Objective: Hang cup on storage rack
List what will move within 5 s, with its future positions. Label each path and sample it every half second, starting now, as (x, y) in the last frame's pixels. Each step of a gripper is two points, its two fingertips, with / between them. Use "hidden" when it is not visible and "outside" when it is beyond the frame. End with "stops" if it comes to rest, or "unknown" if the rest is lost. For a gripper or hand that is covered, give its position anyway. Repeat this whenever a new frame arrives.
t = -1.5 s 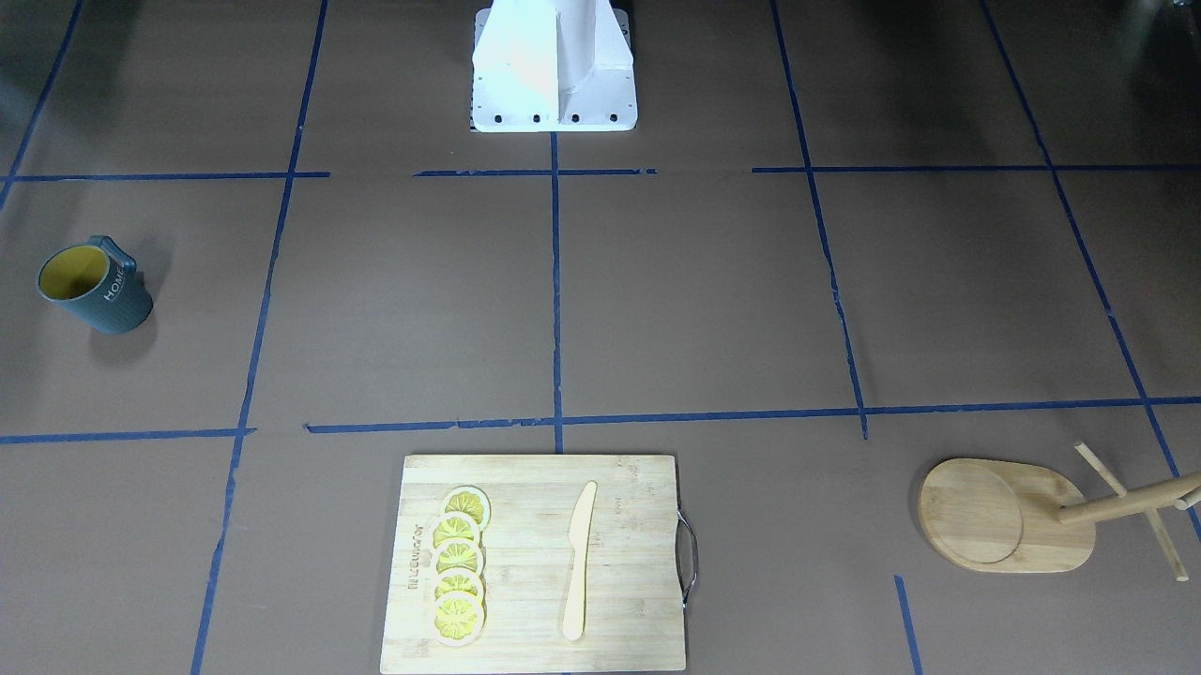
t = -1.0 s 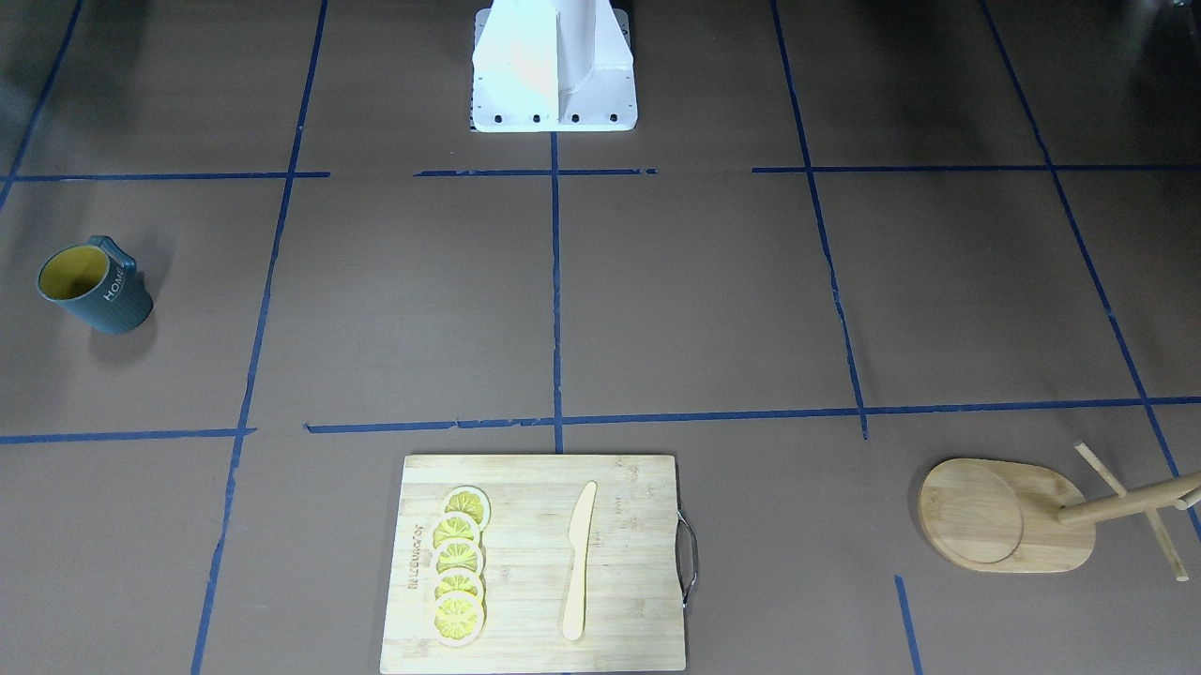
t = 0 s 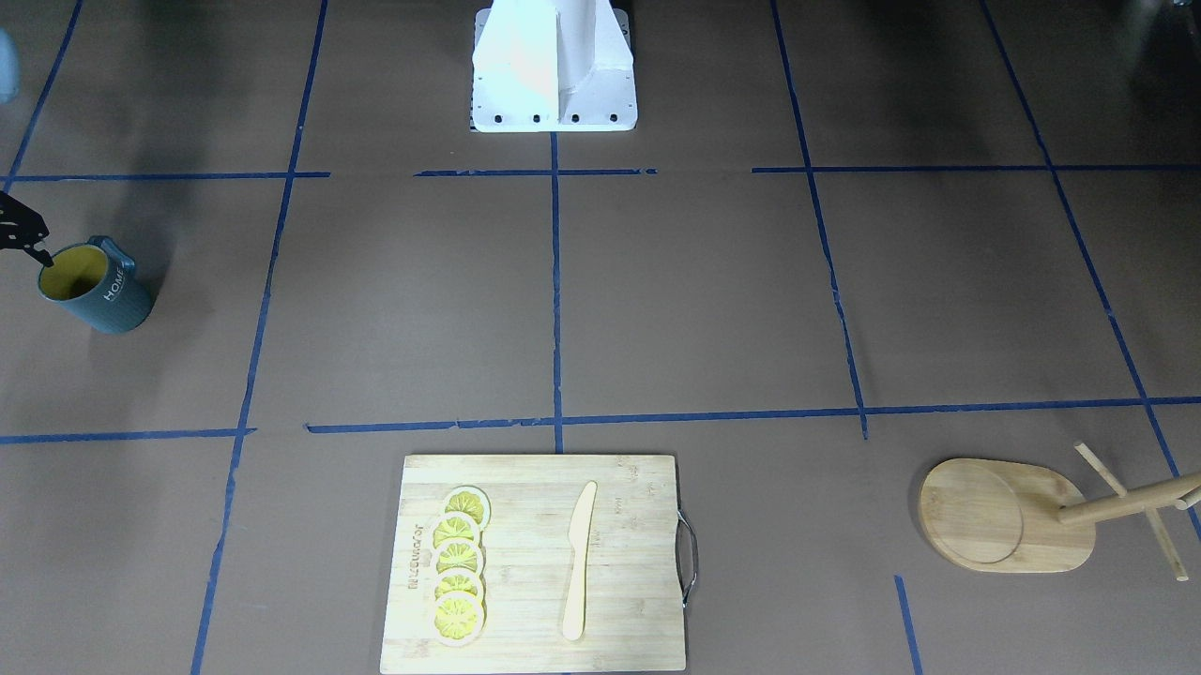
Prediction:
blue mug with yellow interior: (98, 287) (98, 287) (98, 287) (115, 287) (151, 287) (187, 287) (285, 282) (416, 275) (546, 267) stops
robot's right gripper: (49, 263)/outside (56, 279)/outside (92, 277)/(23, 313) (87, 289)/(50, 308) (74, 296)/(71, 298) (116, 291)/(112, 291) (296, 267)/(293, 267) (478, 250)/(475, 249) (536, 247)/(533, 246) (539, 255)/(523, 250) (567, 255)/(506, 240)

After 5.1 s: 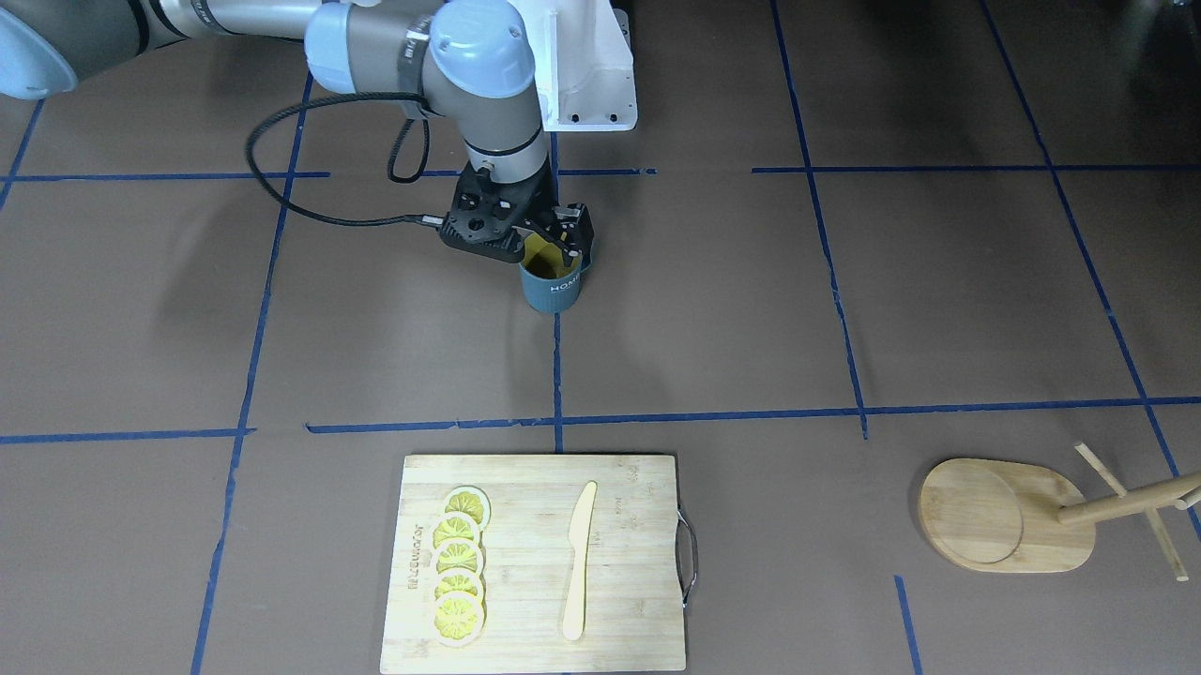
robot's left gripper: outside outside outside outside outside/(1155, 213) (1019, 266)/(965, 207) (807, 286)/(757, 233) (644, 263)/(603, 218) (594, 264)/(556, 220) (578, 272)/(542, 233) (557, 260)/(548, 250)
robot's right gripper: (566, 255)/(502, 239) (446, 275)/(373, 265) (190, 320)/(103, 324) outside outside outside stops

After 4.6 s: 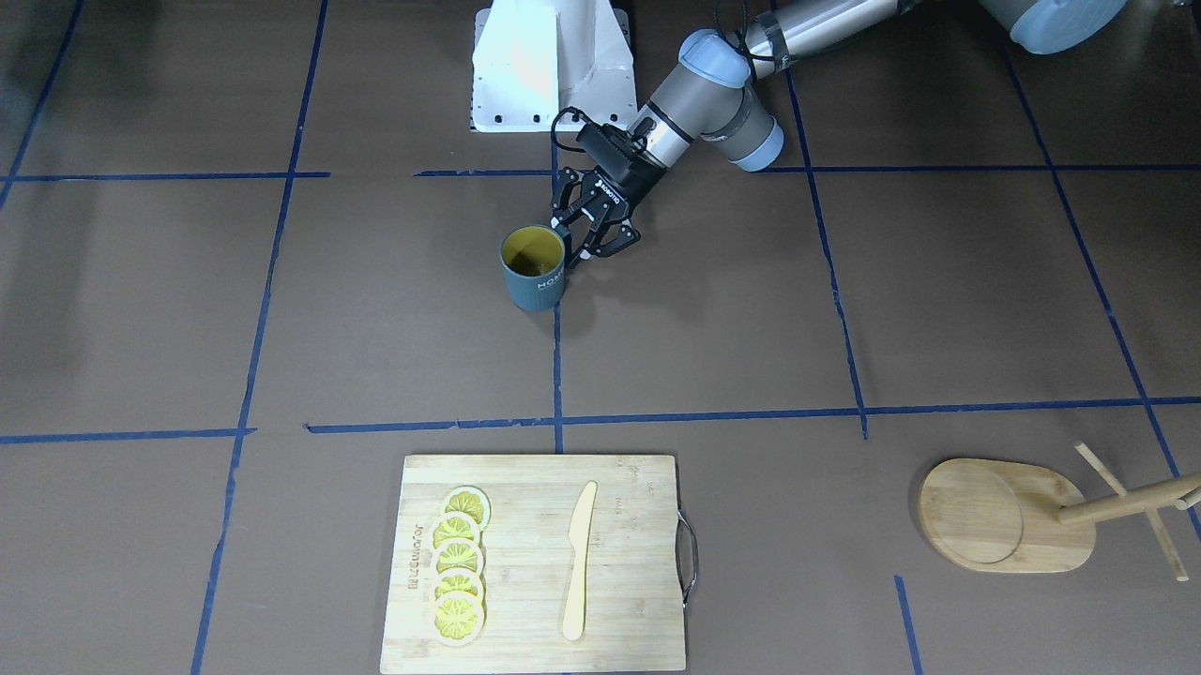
blue mug with yellow interior: (535, 266) (560, 284) (585, 301) (610, 319) (802, 387) (1011, 459) (1088, 487) (1156, 511) (1163, 499) stops
robot's left gripper: (571, 270)/(544, 242) (554, 255)/(544, 244) (548, 238)/(536, 227) (601, 277)/(595, 271) (752, 346)/(763, 345) (985, 406)/(1011, 407) (1109, 446)/(1139, 448) (1146, 453)/(1177, 455) (1152, 443)/(1181, 445) (1154, 442)/(1181, 443) (1144, 444)/(1171, 446)

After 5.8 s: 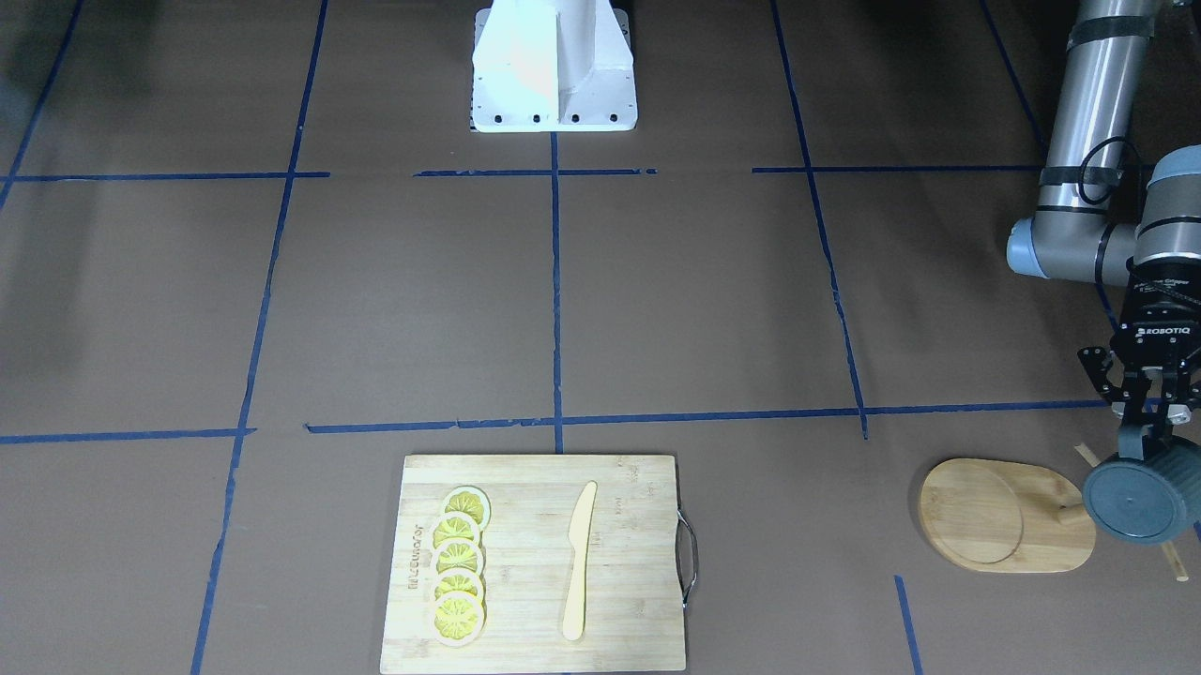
robot's left gripper: (1127, 444)/(1152, 446) (1127, 444)/(1152, 446) (1120, 440)/(1161, 443) (1098, 410)/outside (1120, 328)/outside (1064, 261)/(1130, 222) (1054, 286)/(1037, 238) (1133, 334)/(1066, 297) outside/(1195, 333) outside outside

